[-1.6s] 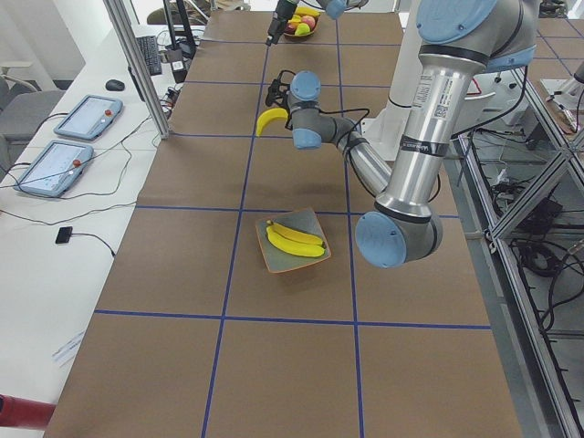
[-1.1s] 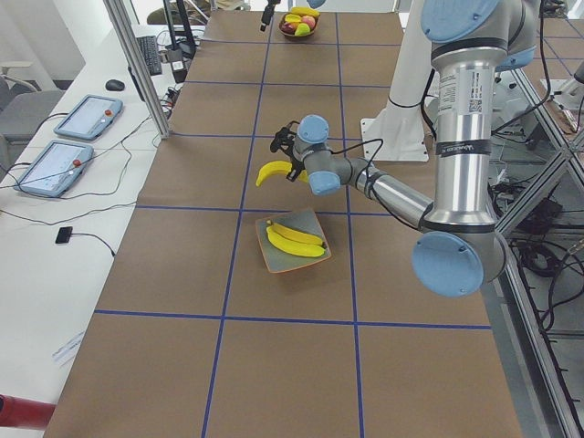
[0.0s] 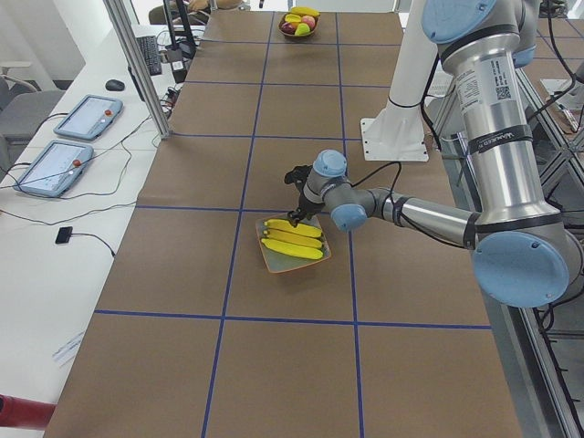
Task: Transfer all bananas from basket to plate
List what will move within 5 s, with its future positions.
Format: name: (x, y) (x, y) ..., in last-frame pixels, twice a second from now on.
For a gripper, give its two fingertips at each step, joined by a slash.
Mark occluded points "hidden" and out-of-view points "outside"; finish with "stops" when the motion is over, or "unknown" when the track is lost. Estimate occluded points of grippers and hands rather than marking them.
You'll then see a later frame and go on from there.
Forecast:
yellow banana: (305, 12) (305, 12) (305, 12) (305, 12) (305, 12) (305, 12) (305, 10) (305, 8) (304, 6) (293, 7) (283, 8)
robot's left gripper: (295, 224)/(306, 219) (288, 201)/(309, 188) (277, 176)/(297, 160) (275, 170)/(295, 154) (275, 168)/(295, 152) (275, 166)/(295, 151) (275, 164)/(295, 149) (275, 164)/(295, 149) (274, 165)/(295, 150) (275, 165)/(295, 150) (272, 160)/(291, 144)
robot's right gripper: (262, 9)/(264, 3) (268, 2)/outside outside (299, 3)/outside (302, 5)/outside (300, 12)/(304, 3) (304, 15)/(307, 6) (304, 16)/(307, 9) (300, 14)/(302, 9) (296, 11)/(297, 7) (279, 8)/(282, 4)

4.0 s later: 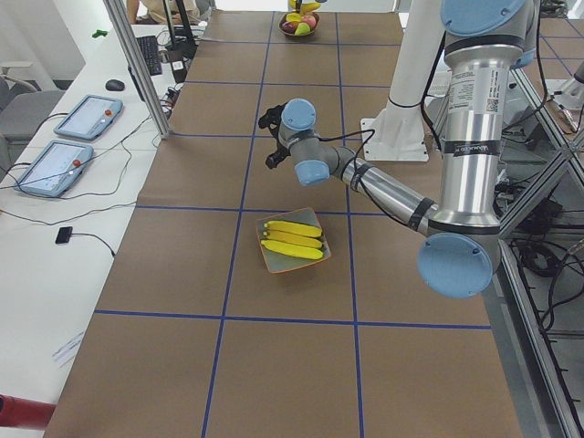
yellow banana: (305, 6) (294, 7) (283, 8) (273, 14) (261, 30) (261, 42) (267, 50) (275, 57) (279, 60) stops
robot's left gripper: (274, 165)/(295, 150) (275, 165)/(295, 150) (272, 161)/(291, 145) (273, 146)/(289, 128) (282, 121)/(294, 102) (287, 96)/(296, 75) (288, 83)/(296, 61) (290, 79)/(296, 56) (292, 77)/(299, 55) (295, 70)/(298, 60) (295, 70)/(298, 60)
robot's right gripper: (301, 14)/(302, 9) (296, 11)/(298, 7) (281, 8)/(283, 4) (261, 17)/(264, 14) (249, 30)/(254, 29) (248, 42)/(254, 43) (255, 52)/(261, 54) (267, 59)/(272, 62) (272, 63)/(276, 67) (273, 61)/(278, 66) (271, 53)/(279, 61)

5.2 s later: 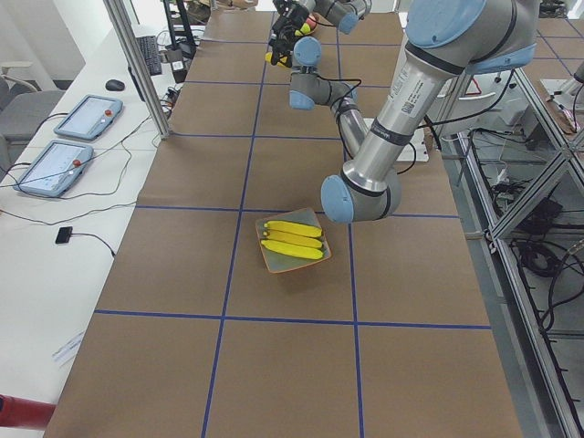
yellow banana: (279, 60) (276, 86) (273, 113) (276, 143) hidden (291, 228) (293, 230) (295, 235) stops
robot's left gripper: (295, 73)/(298, 62) (294, 91)/(297, 80) (286, 124)/(291, 115) (283, 161)/(292, 153) (285, 196)/(296, 192) (285, 232)/(297, 230) (289, 247)/(301, 246) (282, 248)/(307, 245) (264, 228)/(290, 219) (244, 221)/(266, 202) (230, 238)/(251, 218)
robot's right gripper: (270, 47)/(279, 57) (261, 45)/(270, 51) (258, 38)/(266, 38) (263, 21)/(269, 18) (273, 6)/(275, 1) (280, 1)/outside outside outside outside outside outside

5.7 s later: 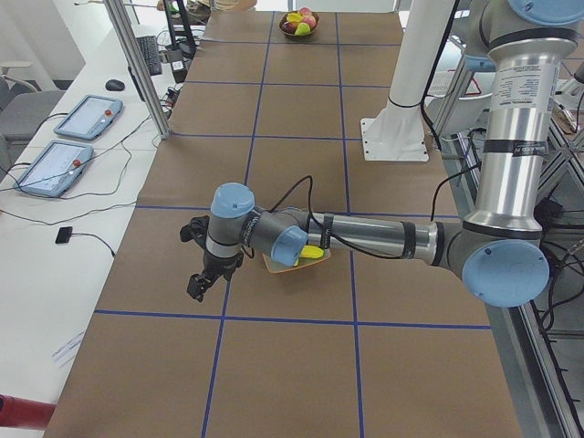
robot's left gripper: (200, 297)/(226, 279) (222, 322)/(243, 298) (246, 316)/(254, 285) (247, 317)/(253, 284) (248, 316)/(256, 283) (253, 319)/(260, 286) (264, 325)/(270, 291) stops

